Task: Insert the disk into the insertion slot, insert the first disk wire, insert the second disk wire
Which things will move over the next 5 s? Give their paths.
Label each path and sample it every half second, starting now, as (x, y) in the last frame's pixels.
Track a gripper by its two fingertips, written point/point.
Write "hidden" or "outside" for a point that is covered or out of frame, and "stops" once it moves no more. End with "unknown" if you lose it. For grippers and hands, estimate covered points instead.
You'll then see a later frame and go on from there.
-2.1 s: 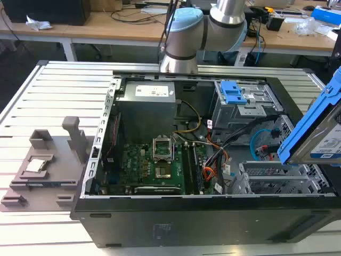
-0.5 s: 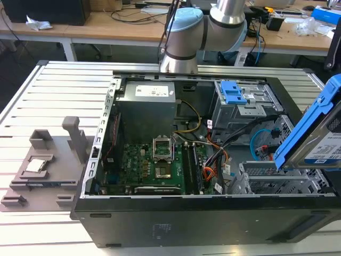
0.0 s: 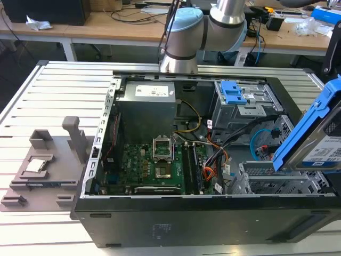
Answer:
hard disk in blue caddy: (335, 133) (333, 137) (331, 139) (328, 142) (326, 145) (322, 147) (316, 148) (308, 144) (303, 141) (300, 141) (297, 144)
gripper: (319, 115)/(330, 131) (317, 118)/(328, 133) (315, 120)/(326, 135) (312, 124)/(322, 139) (310, 127)/(320, 142) (307, 130)/(316, 146) (299, 131)/(308, 147) (290, 128)/(298, 143) (284, 125)/(292, 139) (281, 126)/(288, 140) (279, 129)/(286, 143)

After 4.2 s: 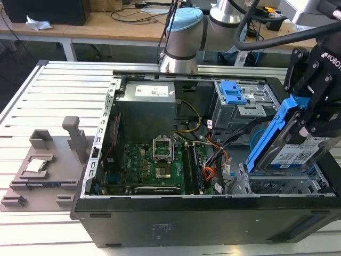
hard disk in blue caddy: (301, 140) (299, 142) (296, 145) (294, 148) (290, 152) (286, 156) (281, 162) (276, 168) (271, 174) (265, 180) (265, 180)
gripper: (282, 125)/(290, 139) (280, 127)/(287, 141) (278, 130)/(285, 144) (275, 134)/(282, 148) (273, 138)/(279, 152) (271, 141)/(277, 155) (269, 144)/(275, 158) (268, 145)/(274, 159) (267, 143)/(275, 161) (268, 146)/(273, 158) (270, 152)/(271, 152)

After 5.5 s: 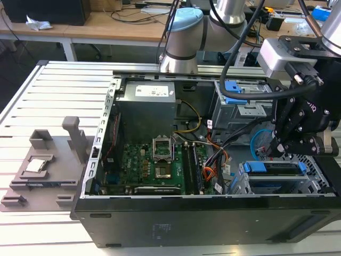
gripper: (271, 152)/(271, 152) (274, 152)/(274, 152) (281, 152)/(281, 152) (282, 153)/(282, 153) (283, 155)/(283, 155) (283, 156)/(284, 156) (283, 156)/(284, 156) (284, 156)/(284, 156) (284, 156)/(284, 156) (281, 149)/(287, 163) (283, 147)/(289, 160)

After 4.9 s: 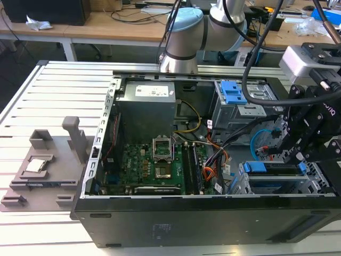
gripper: (282, 147)/(289, 161) (283, 147)/(289, 160) (281, 143)/(287, 156) (278, 138)/(284, 151) (274, 138)/(280, 150) (273, 138)/(279, 151) (273, 139)/(278, 152) (272, 140)/(277, 152) (270, 142)/(276, 154) (270, 143)/(276, 155) (272, 147)/(274, 151)

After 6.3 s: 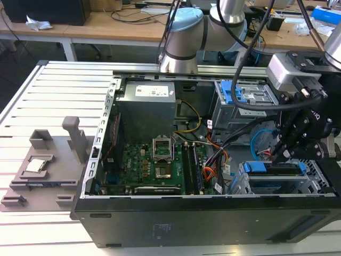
red and orange power wire with black connector: (271, 156) (273, 156) (274, 156) (276, 156) stops
gripper: (275, 155)/(277, 158) (280, 156)/(281, 159) (283, 156)/(285, 159) (283, 157)/(284, 160) (282, 158)/(284, 162) (282, 156)/(283, 159) (283, 157)/(285, 160) stops

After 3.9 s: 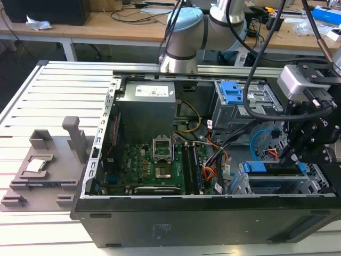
gripper: (283, 158)/(284, 161) (284, 158)/(285, 161) (285, 158)/(286, 161) (284, 160)/(285, 163) (284, 161)/(285, 164) (284, 161)/(285, 164) (283, 159)/(286, 166) (287, 154)/(290, 160) (294, 143)/(297, 150) (295, 145)/(295, 145) (296, 144)/(296, 144)

